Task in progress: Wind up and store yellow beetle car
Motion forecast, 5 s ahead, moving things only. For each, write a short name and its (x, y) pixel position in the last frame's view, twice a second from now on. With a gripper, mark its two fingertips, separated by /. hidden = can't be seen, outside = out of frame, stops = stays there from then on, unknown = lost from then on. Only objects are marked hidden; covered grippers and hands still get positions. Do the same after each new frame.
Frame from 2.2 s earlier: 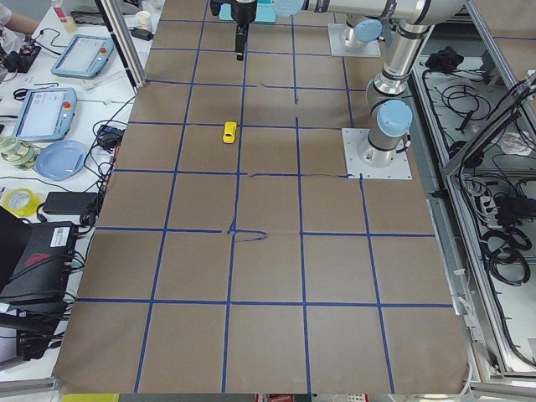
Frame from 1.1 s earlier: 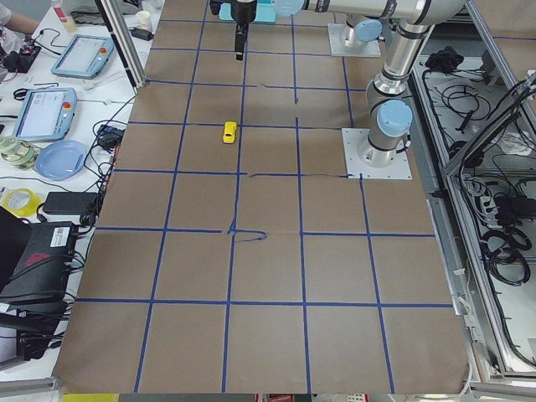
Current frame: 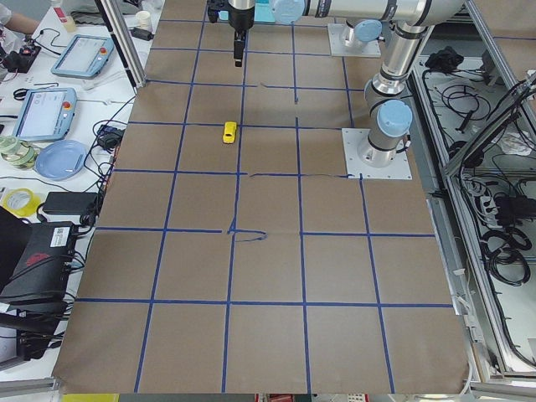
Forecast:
robot's left gripper: (239, 67)/(241, 50) (238, 66)/(241, 49) (238, 68)/(241, 51) (237, 74)/(243, 58) (235, 92)/(247, 78) (231, 104)/(249, 94) (225, 110)/(246, 106) (219, 119)/(240, 119) (218, 122)/(239, 123) (220, 127)/(240, 127) (221, 130)/(240, 129)

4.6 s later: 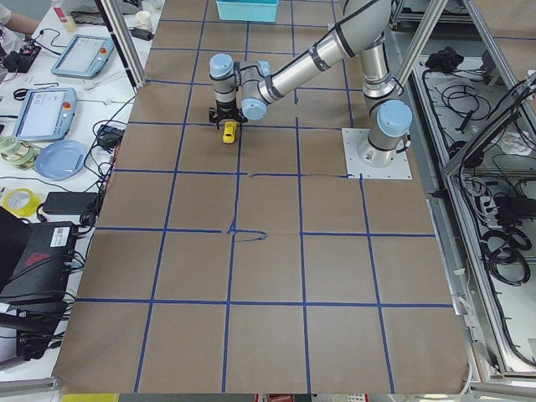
yellow beetle toy car: (229, 132) (229, 132) (229, 132) (229, 135) (228, 144) (229, 148) (231, 142) (234, 137) (239, 111) (248, 55) (252, 27)
robot's left gripper: (220, 128)/(241, 128) (221, 130)/(240, 129) (225, 131)/(238, 131) (226, 133)/(236, 133) (225, 142)/(236, 143) (224, 155)/(235, 155) (224, 164)/(235, 165) (220, 164)/(238, 165) (218, 161)/(237, 162) (213, 136)/(232, 133) (217, 100)/(233, 91)

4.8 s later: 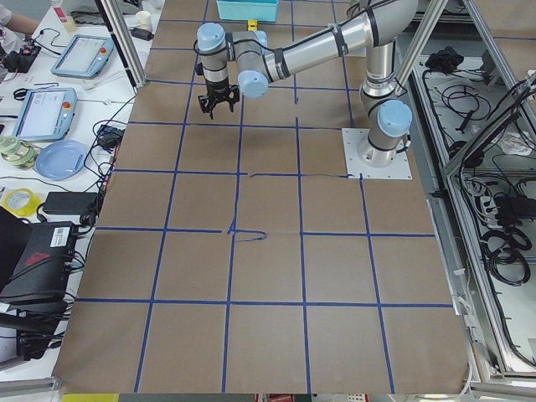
robot's left gripper: (213, 118)/(231, 111) (222, 83)/(235, 71) (234, 57)/(241, 43) (239, 51)/(245, 37) stops
robot's right gripper: outside outside outside outside outside outside outside (259, 9)/(242, 7) (262, 20)/(246, 20) (262, 27)/(247, 27) (263, 28)/(249, 28)

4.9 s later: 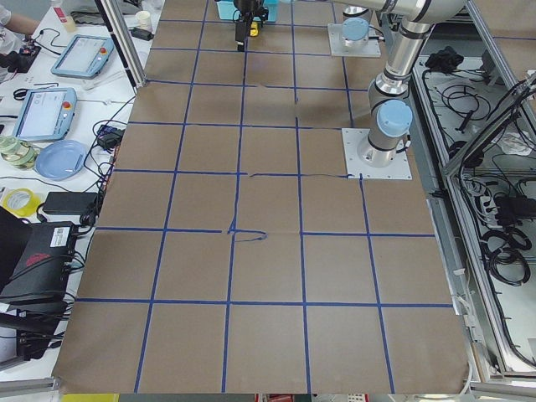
robot's right gripper: (263, 28)/(249, 28) (259, 27)/(251, 27) (253, 13)/(245, 13) outside outside outside (263, 1)/(255, 1) outside outside outside outside

